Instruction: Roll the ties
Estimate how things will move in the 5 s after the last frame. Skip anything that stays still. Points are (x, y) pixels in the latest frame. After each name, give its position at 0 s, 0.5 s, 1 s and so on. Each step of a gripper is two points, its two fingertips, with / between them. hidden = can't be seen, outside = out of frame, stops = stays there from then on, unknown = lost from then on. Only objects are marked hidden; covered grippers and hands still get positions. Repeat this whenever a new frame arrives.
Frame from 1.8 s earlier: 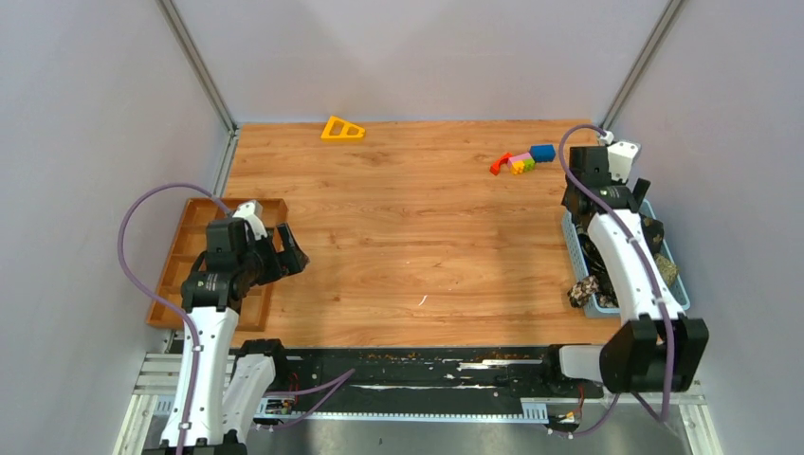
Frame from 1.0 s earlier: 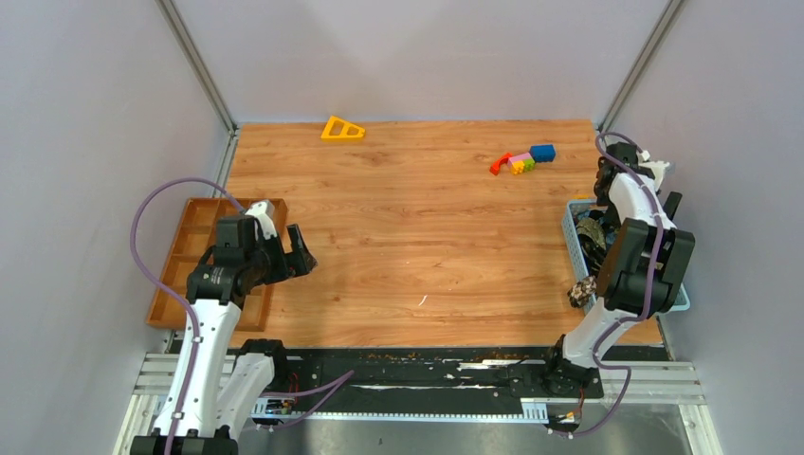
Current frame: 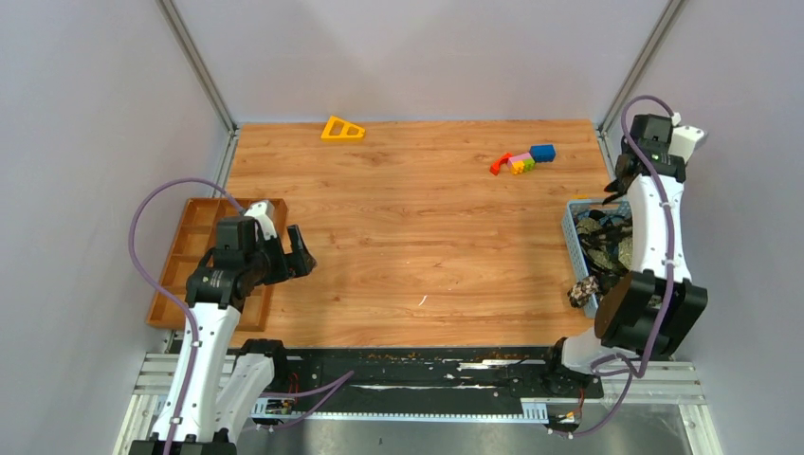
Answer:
dark floral tie: (621, 220) (608, 178) (549, 131) (391, 109) (411, 187) (452, 240) stops
robot's left gripper: (282, 270)/(315, 262) (281, 270)/(314, 261) (280, 269)/(313, 260) (278, 269)/(311, 261) (276, 269)/(310, 260) (277, 269)/(310, 260) (282, 268)/(314, 257) (309, 264)/(335, 254) (331, 271)/(355, 261) (340, 271)/(362, 258) (352, 268)/(369, 256)
robot's right gripper: (658, 202)/(660, 203) (626, 144)/(627, 145) (558, 91)/(560, 92) (386, 74)/(387, 74) (459, 113)/(467, 116) (508, 206)/(536, 225) (505, 211)/(532, 226) (487, 230)/(515, 238) (480, 231)/(507, 236) stops

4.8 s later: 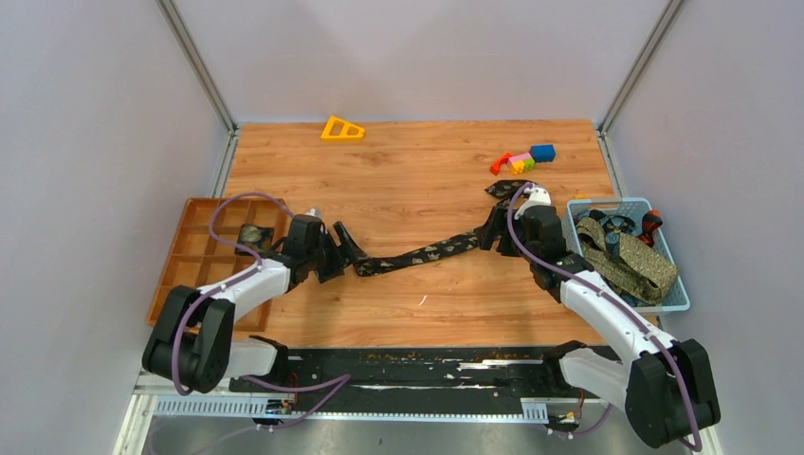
dark floral tie: (452, 240) (448, 241) (431, 246) (428, 248) (428, 248) (428, 249) (440, 244) (453, 239) stops
robot's left gripper: (345, 270)/(367, 256) (358, 260)/(358, 260) (325, 266)/(325, 266) (320, 289)/(320, 289) (321, 287)/(321, 287) (321, 287)/(321, 287) (320, 286)/(320, 286) (320, 286)/(320, 286) (306, 288)/(327, 276) (304, 282)/(331, 269) (315, 290)/(339, 281)
robot's right gripper: (477, 233)/(505, 236) (477, 234)/(504, 238) (475, 236)/(502, 239) (456, 206)/(482, 210) (447, 211)/(474, 219) (453, 201)/(479, 211) (489, 181)/(513, 195) (507, 181)/(529, 196) (518, 178)/(539, 191) (521, 204)/(535, 211) (530, 202)/(540, 207)

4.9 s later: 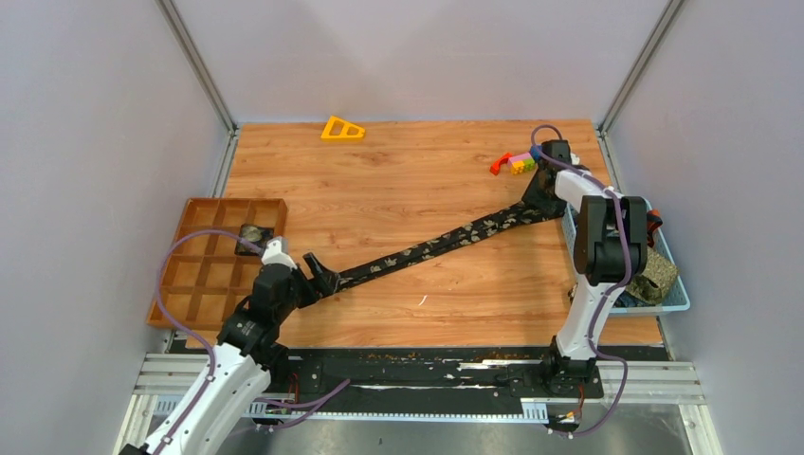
robot's right gripper: (529, 204)/(540, 210) (530, 196)/(541, 201) (533, 199)/(538, 201) (538, 198)/(540, 199) (544, 207)/(546, 208) (544, 206)/(546, 207) (539, 202)/(553, 207) (540, 195)/(547, 198) (540, 201)/(545, 203) (542, 205)/(548, 207) (512, 207)/(520, 210)

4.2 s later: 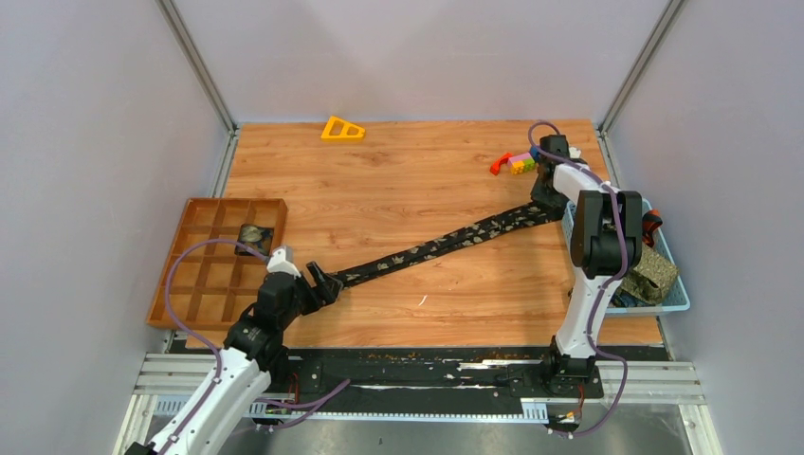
robot's left gripper: (317, 293)/(340, 283) (309, 288)/(328, 272) (318, 289)/(331, 274) (329, 288)/(343, 279) (335, 287)/(348, 279) (320, 286)/(337, 276) (309, 290)/(326, 278) (304, 290)/(321, 278) (310, 296)/(327, 283) (330, 308)/(343, 292) (335, 304)/(340, 297)
robot's right gripper: (542, 204)/(547, 206) (541, 203)/(548, 206) (458, 220)/(465, 221) (397, 231)/(402, 230) (409, 255)/(414, 254) (408, 259)/(413, 258) (372, 243)/(376, 242) (360, 271)/(363, 271) (365, 277)/(368, 276) stops

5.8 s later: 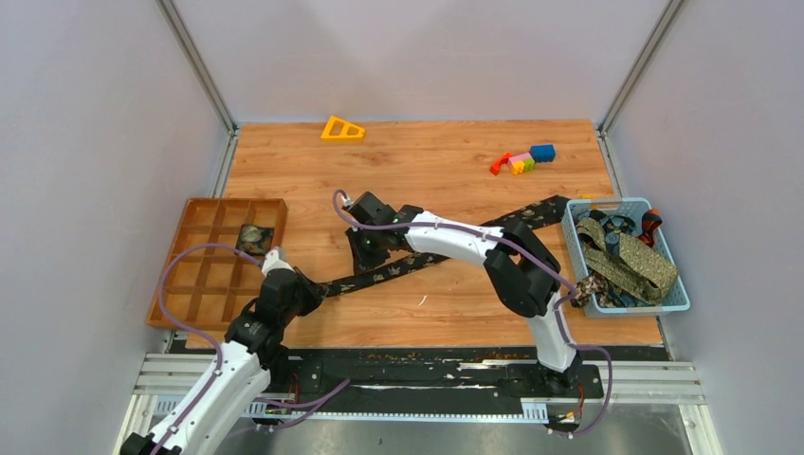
robot's right gripper: (356, 272)/(358, 271) (354, 284)/(356, 283) (362, 294)/(363, 294) (358, 290)/(360, 290) (345, 278)/(346, 277) (345, 283)/(347, 283) (343, 280)/(344, 279) (339, 279)/(340, 279) (339, 286)/(340, 286) (338, 280)/(339, 279) (332, 286)/(333, 286)

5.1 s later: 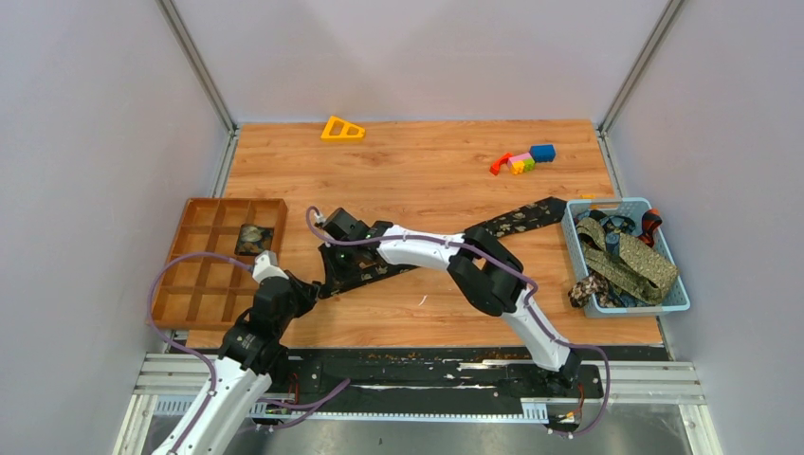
robot's left gripper: (316, 287)/(316, 287) (318, 289)/(318, 289) (318, 287)/(318, 287) (321, 284)/(321, 284) (321, 278)/(321, 278) (322, 278)/(322, 278) (321, 285)/(321, 285) (328, 285)/(328, 285) (331, 283)/(342, 278) (333, 282)/(339, 279) (335, 285)/(335, 284)
robot's right gripper: (328, 288)/(329, 288) (321, 293)/(322, 292) (324, 293)/(325, 293) (327, 290)/(328, 290) (329, 286)/(330, 286) (323, 291)/(324, 291) (323, 293)/(323, 293) (349, 282)/(350, 282) (356, 276)/(360, 274) (344, 275)/(352, 272) (336, 281)/(345, 278)

